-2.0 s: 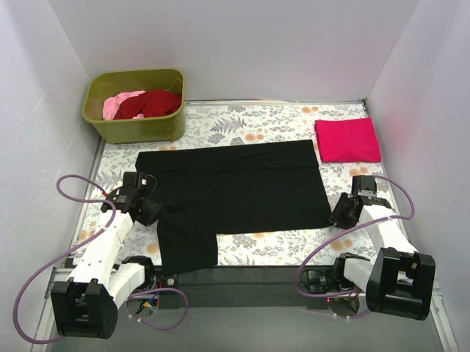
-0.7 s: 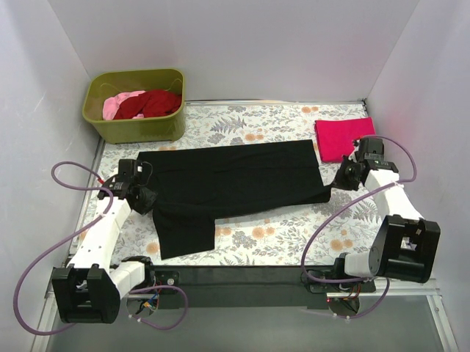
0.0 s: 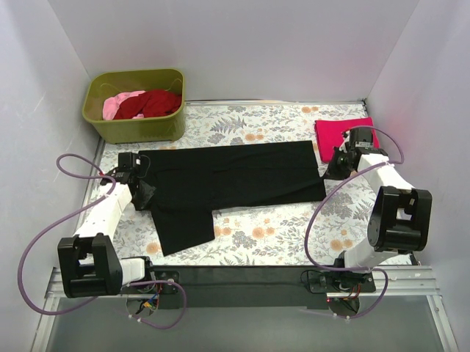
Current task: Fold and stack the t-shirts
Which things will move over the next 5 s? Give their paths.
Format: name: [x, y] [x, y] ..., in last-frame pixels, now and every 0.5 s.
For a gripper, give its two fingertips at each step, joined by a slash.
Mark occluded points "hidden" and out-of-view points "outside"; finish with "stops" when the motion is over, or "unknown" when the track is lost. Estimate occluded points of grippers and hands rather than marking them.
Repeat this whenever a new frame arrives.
black t-shirt: [221, 184] [220, 183] [220, 183] [220, 183] [220, 183] [220, 183] [221, 181] [226, 178] stops
robot's left gripper: [154, 198]/[154, 198] [155, 195]/[155, 195] [155, 197]/[156, 182] [162, 220]/[164, 200] [168, 237]/[168, 219] [171, 243]/[171, 234] [172, 238]/[172, 238] [170, 198]/[170, 198] [176, 168]/[176, 168] [177, 164]/[177, 164] [181, 157]/[181, 157]
robot's right gripper: [324, 176]/[324, 176] [321, 174]/[321, 174] [311, 171]/[320, 174] [252, 194]/[261, 193] [218, 226]/[226, 224] [209, 232]/[215, 230] [212, 230]/[212, 230] [208, 198]/[208, 198] [210, 175]/[210, 175] [209, 173]/[209, 173] [211, 169]/[212, 169]

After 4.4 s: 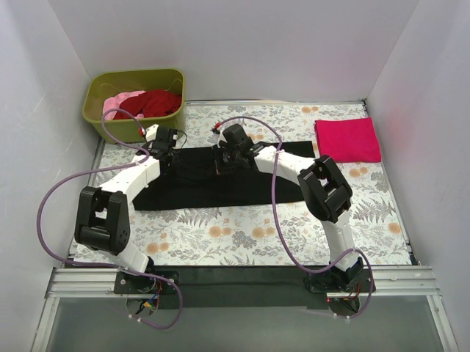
robot's left gripper: [177, 164]/[177, 164] [181, 156]/[181, 156] [180, 159]/[181, 158] [179, 159]/[185, 146] [176, 167]/[179, 156] [171, 196]/[171, 188] [171, 196]/[170, 188] [170, 197]/[170, 183] [165, 195]/[165, 184] [159, 205]/[157, 195] [156, 202]/[155, 185]
robot's right gripper: [209, 173]/[209, 173] [211, 169]/[212, 169] [213, 168]/[214, 168] [214, 166]/[219, 165] [201, 163]/[206, 159] [187, 184]/[191, 179] [198, 166]/[203, 162] [230, 147]/[235, 144] [274, 183]/[280, 182] [300, 188]/[305, 190] [299, 181]/[305, 182]

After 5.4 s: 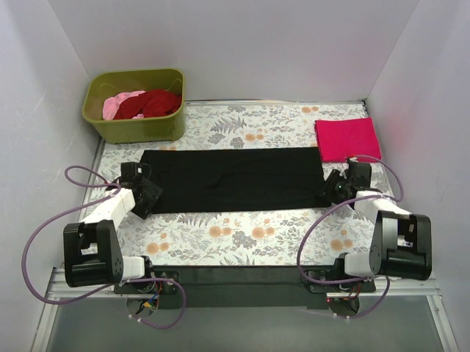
black t-shirt: [234, 180] [236, 182] [236, 182] [238, 187] [262, 200] [274, 198] [272, 195] [268, 193] [261, 186] [253, 178] [253, 178]
robot's left gripper: [159, 209]/[159, 195] [159, 207]/[158, 190] [179, 191]/[182, 174] [186, 190]/[190, 175] [223, 177]/[234, 164] [233, 149]/[250, 136] [198, 114]/[213, 93] [176, 185]/[189, 165] [176, 191]/[189, 172] [187, 199]/[199, 180] [225, 238]/[237, 224]
robot's right gripper: [318, 192]/[324, 196] [319, 196]/[325, 199] [299, 197]/[305, 197] [284, 216]/[293, 214] [271, 264]/[279, 259] [248, 253]/[256, 246] [251, 183]/[261, 177] [233, 168]/[241, 163] [217, 154]/[226, 151] [216, 150]/[226, 148] [264, 198]/[271, 195]

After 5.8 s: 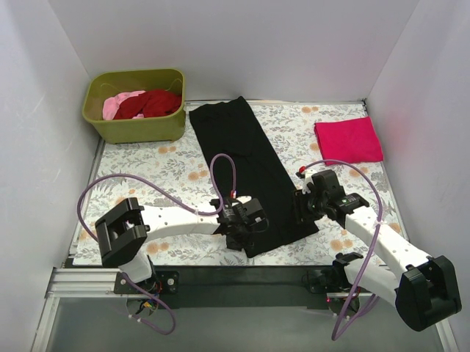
black t-shirt: [253, 178] [253, 178] [253, 178] [253, 178] [253, 178] [251, 179] [248, 185] [244, 181] [240, 164] [239, 160] [239, 160]
robot's left gripper: [247, 250]/[252, 246] [245, 256]/[250, 254] [237, 255]/[250, 243] [239, 257]/[249, 248] [248, 255]/[250, 253] [251, 254]/[251, 254] [238, 262]/[238, 262] [229, 244]/[229, 244] [217, 197]/[217, 197] [214, 182]/[214, 182] [212, 178]/[212, 178]
robot's right gripper: [290, 217]/[298, 215] [296, 216]/[305, 215] [308, 218]/[318, 219] [308, 220]/[318, 221] [309, 225]/[319, 226] [312, 228]/[313, 228] [308, 234]/[308, 234] [302, 217]/[302, 217] [282, 164]/[282, 164] [275, 150]/[275, 150] [272, 153]/[272, 153]

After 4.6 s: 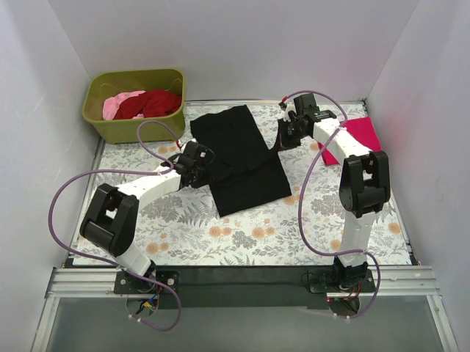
black t-shirt: [239, 160] [239, 160] [239, 159] [239, 159] [238, 159] [236, 159] [236, 162] [236, 162] [238, 168] [242, 177] [242, 177]
robot's left gripper: [213, 180]/[213, 180] [211, 179]/[211, 179] [208, 181]/[213, 174] [224, 174]/[229, 167] [235, 202]/[236, 201] [238, 203]/[239, 203] [235, 210]/[236, 209] [214, 219]/[219, 214] [216, 214]/[223, 203] [217, 217]/[220, 211] [221, 225]/[221, 224]
robot's right gripper: [274, 149]/[274, 149] [271, 152]/[271, 152] [267, 148]/[273, 148] [262, 156]/[266, 156] [249, 171]/[251, 171] [238, 144]/[241, 145] [260, 168]/[263, 168] [267, 197]/[271, 197] [276, 193]/[279, 194] [265, 214]/[268, 214] [237, 222]/[238, 221]

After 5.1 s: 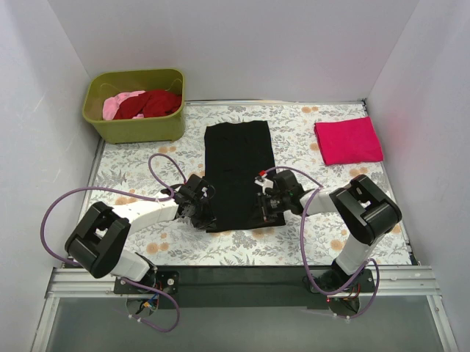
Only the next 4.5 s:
black t-shirt: [242, 177] [243, 177] [243, 177] [243, 177] [243, 177] [243, 177] [243, 177] [243, 184] [243, 208] [242, 199]
robot's left gripper: [221, 227]/[221, 226] [223, 227]/[225, 225] [213, 222]/[221, 208] [211, 233]/[217, 224] [213, 233]/[219, 226] [211, 233]/[218, 224] [215, 231]/[218, 228] [218, 231]/[219, 230] [217, 272]/[217, 271] [220, 230]/[221, 229]
robot's right gripper: [246, 225]/[248, 225] [279, 222]/[280, 223] [294, 205]/[301, 205] [295, 218]/[305, 218] [288, 225]/[299, 224] [282, 222]/[292, 221] [278, 220]/[286, 219] [283, 220]/[283, 220] [291, 257]/[291, 257] [283, 209]/[283, 209]

